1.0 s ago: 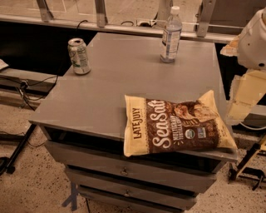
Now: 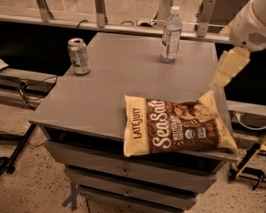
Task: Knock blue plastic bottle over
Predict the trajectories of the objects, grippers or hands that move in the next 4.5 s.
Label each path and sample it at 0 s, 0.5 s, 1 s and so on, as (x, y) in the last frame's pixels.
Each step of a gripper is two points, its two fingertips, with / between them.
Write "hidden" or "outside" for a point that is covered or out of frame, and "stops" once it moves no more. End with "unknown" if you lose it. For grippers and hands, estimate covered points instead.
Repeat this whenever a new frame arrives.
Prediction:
clear blue plastic bottle: (171, 36) (171, 36) (171, 36) (171, 36) (166, 36) (156, 38) (137, 46) (125, 52) stops
robot gripper with yellow fingers: (214, 87)/(221, 32) (198, 75)/(211, 32) (182, 63)/(200, 31) (167, 55)/(189, 32) (156, 55)/(175, 32) (149, 57)/(164, 31) (147, 59)/(161, 30) (148, 60)/(160, 29) (152, 60)/(164, 28) (167, 53)/(180, 17)

